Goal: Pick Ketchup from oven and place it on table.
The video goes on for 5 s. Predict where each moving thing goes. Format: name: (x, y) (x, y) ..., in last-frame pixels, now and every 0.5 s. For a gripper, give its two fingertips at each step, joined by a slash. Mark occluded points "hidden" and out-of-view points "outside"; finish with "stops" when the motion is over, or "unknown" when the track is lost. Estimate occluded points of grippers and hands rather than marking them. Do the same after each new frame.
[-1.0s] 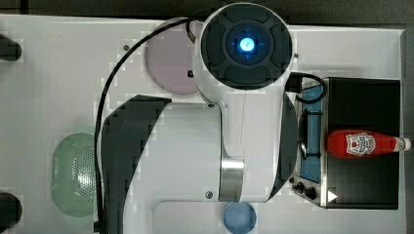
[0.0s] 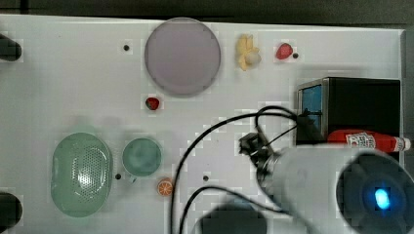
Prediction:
red ketchup bottle: (367, 144) (367, 144) (367, 144) (367, 144) (368, 145) (345, 131) (283, 124) (243, 132) (238, 134) stops
gripper: (275, 190)/(252, 152) (353, 180)/(345, 139) (365, 161)/(360, 125) (358, 163)/(356, 130) (363, 155)/(362, 133) (339, 149)/(336, 127) (278, 117)/(269, 94) (230, 147)/(223, 128) (226, 147)/(222, 131) (232, 146)/(229, 130) (226, 136)/(219, 108)

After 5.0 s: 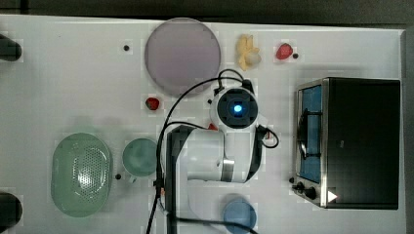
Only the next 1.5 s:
gripper: (228, 133)/(221, 105) (237, 135)/(229, 99) (240, 127)/(227, 80) (238, 132)/(227, 88)

